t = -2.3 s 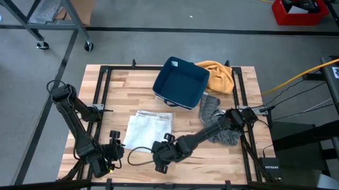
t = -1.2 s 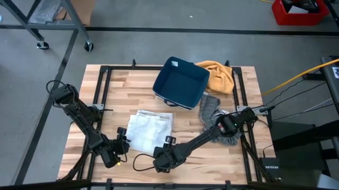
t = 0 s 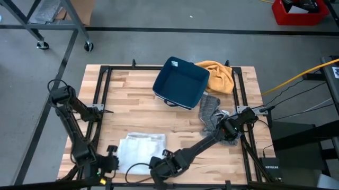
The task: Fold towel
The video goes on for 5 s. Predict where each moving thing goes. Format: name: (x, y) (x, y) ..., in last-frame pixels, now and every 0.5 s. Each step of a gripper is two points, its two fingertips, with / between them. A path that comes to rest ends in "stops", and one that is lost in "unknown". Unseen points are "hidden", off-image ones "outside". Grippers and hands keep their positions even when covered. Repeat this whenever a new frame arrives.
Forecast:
white towel: (141, 154) (140, 156) (140, 158) (141, 155) (144, 149) (142, 155) (142, 157) (144, 151) (136, 167) (137, 166) (139, 161)
robot's left gripper: (117, 169)/(117, 169) (119, 149)/(119, 149) (118, 153)/(118, 153) (118, 159)/(118, 160) (125, 144)/(125, 144) (116, 162)/(116, 163) (121, 151)/(121, 151) (127, 144)/(127, 144) (112, 167)/(112, 167) (120, 157)/(120, 157) (124, 148)/(124, 149)
robot's right gripper: (159, 174)/(159, 173) (156, 164)/(157, 163) (155, 169)/(155, 168) (155, 178)/(155, 177) (160, 159)/(161, 158) (154, 180)/(155, 179) (155, 171)/(156, 170) (156, 165)/(156, 165) (153, 183)/(153, 182) (157, 171)/(157, 170) (162, 162)/(162, 161)

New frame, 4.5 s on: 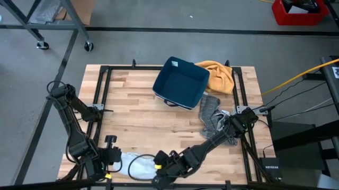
white towel: (137, 166) (139, 161) (138, 161) stops
robot's left gripper: (120, 157)/(120, 157) (124, 148)/(124, 149) (125, 148)/(125, 148) (123, 144)/(124, 147) (123, 141)/(123, 142) (127, 144)/(127, 144) (135, 156)/(135, 157) (142, 156)/(142, 156) (144, 156)/(144, 156) (147, 151)/(147, 151) (164, 128)/(164, 128)
robot's right gripper: (157, 171)/(157, 170) (162, 162)/(162, 161) (164, 160)/(164, 159) (160, 160)/(164, 156) (156, 161)/(159, 156) (159, 155)/(163, 150) (158, 156)/(162, 151) (154, 157)/(158, 151) (157, 145)/(161, 138) (158, 127)/(163, 122) (161, 130)/(166, 124)

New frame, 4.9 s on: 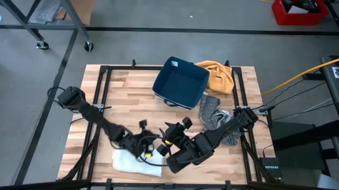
blue fabric bin: (181, 83) (181, 83) (181, 83) (180, 84) (177, 84) (168, 80) (163, 77) (165, 77) (166, 77) stops
robot's left gripper: (160, 135)/(160, 135) (170, 95)/(170, 95) (167, 76)/(167, 76) (166, 82)/(167, 82) (152, 76)/(152, 76) (142, 81)/(142, 82) (149, 86)/(149, 86) (145, 76)/(146, 76) (136, 116)/(136, 116) (130, 147)/(130, 147) (131, 156)/(131, 156)
robot's right gripper: (160, 128)/(166, 123) (165, 134)/(170, 128) (163, 131)/(169, 126) (157, 128)/(163, 122) (157, 131)/(162, 125) (157, 133)/(161, 127) stops

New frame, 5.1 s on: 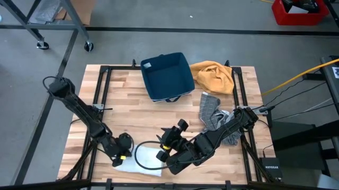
white towel: (138, 159) (132, 136) (127, 113) (126, 109) (126, 110) (127, 109) (128, 109) (128, 102) (126, 96) stops
robot's left gripper: (131, 156)/(131, 156) (134, 134)/(134, 134) (120, 112)/(120, 112) (116, 112)/(116, 112) (121, 112)/(121, 112) (121, 123)/(121, 124) (127, 126)/(127, 126) (134, 116)/(134, 116) (140, 104)/(140, 104) (154, 114)/(155, 114) (154, 99)/(154, 99)

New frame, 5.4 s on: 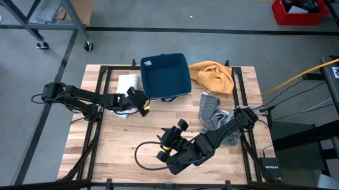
robot's left gripper: (148, 98)/(148, 98) (140, 97)/(141, 97) (141, 110)/(141, 110) (142, 115)/(142, 115) stops
robot's right gripper: (158, 134)/(162, 128) (157, 135)/(162, 128) (162, 124)/(167, 118) (186, 90)/(192, 85) (194, 61)/(200, 59) (201, 61)/(207, 60) (209, 77)/(214, 75) (200, 76)/(205, 75) (202, 75)/(207, 73) stops

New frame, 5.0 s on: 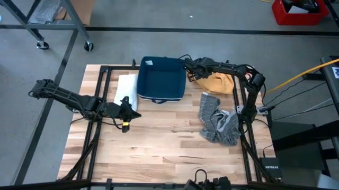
yellow towel: (213, 78) (213, 78) (213, 78) (213, 78) (208, 77) (202, 76) (199, 85) (194, 97) (187, 109) (181, 119) (180, 122)
robot's left gripper: (142, 115)/(142, 115) (142, 115)/(142, 115) (142, 115)/(142, 115) (142, 115)/(142, 115) (142, 115)/(142, 115) (142, 115)/(142, 115) (150, 113)/(150, 113) (161, 108)/(162, 113) (162, 114)/(162, 120) (152, 136)/(151, 142) (150, 130)/(150, 135)
robot's right gripper: (202, 74)/(207, 73) (204, 81)/(208, 79) (207, 82)/(208, 82) (211, 77)/(211, 77) (204, 62)/(204, 62) (205, 49)/(205, 49) (203, 59)/(203, 59) (190, 71)/(190, 71) (191, 91)/(191, 91) (190, 90)/(190, 90) (191, 108)/(191, 108)

